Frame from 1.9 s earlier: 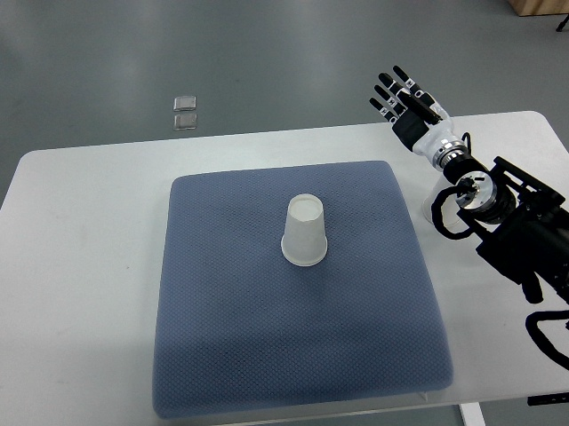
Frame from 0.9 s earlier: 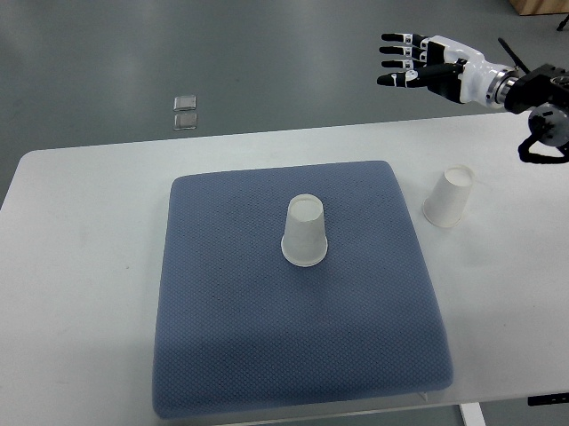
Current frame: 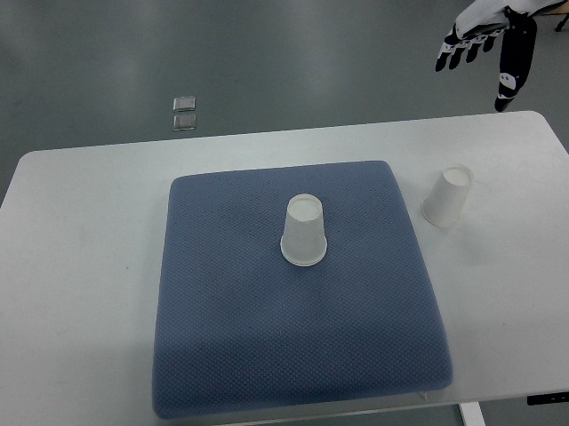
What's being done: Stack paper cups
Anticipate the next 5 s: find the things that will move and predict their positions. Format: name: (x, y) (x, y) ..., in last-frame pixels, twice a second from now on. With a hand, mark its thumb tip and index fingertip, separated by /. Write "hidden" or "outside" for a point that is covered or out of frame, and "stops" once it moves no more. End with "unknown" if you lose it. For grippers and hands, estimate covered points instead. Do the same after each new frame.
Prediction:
white paper cup: (448, 197) (448, 197) (448, 197) (448, 197) (448, 197) (448, 197) (448, 197) (448, 197) (447, 194) (453, 161) (464, 80)
black and white robot hand: (499, 110)/(437, 70) (486, 117)/(426, 75) (481, 142)/(431, 99) (476, 166)/(437, 124) (471, 188)/(441, 145) (469, 194)/(443, 152) (465, 200)/(441, 159) (460, 205)/(437, 164) (457, 199)/(440, 170) (463, 163)/(447, 136) (479, 78)/(453, 49)

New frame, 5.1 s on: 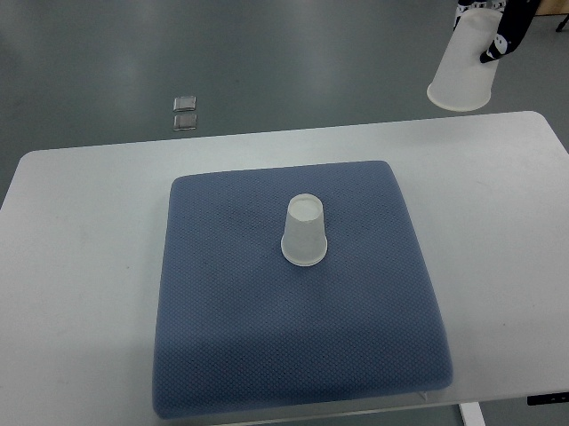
white paper cup: (466, 62) (383, 59) (296, 129) (285, 166) (294, 179) (302, 187) (303, 191) (305, 194) (304, 219) (304, 225) (304, 225)
black and white robot hand: (483, 59)/(454, 30) (401, 56)/(370, 24) (307, 126)/(275, 93) (296, 163)/(266, 131) (305, 177)/(278, 146) (312, 185)/(287, 155) (314, 189)/(288, 159) (315, 193)/(290, 163) (321, 203)/(290, 168) (318, 198)/(287, 159) (315, 129)/(308, 83)

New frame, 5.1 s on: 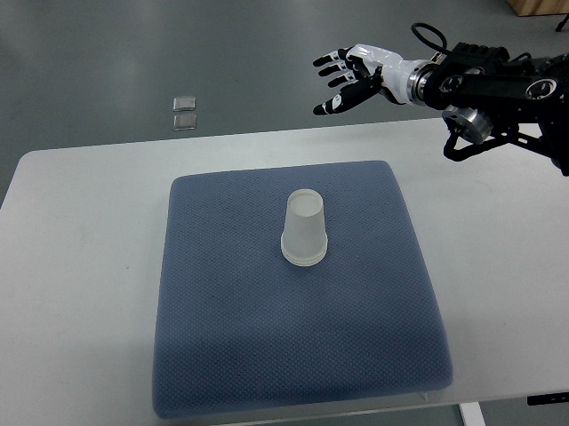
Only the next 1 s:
black and white robot hand: (315, 112)/(314, 64) (355, 93)/(358, 59) (395, 75)/(402, 54)

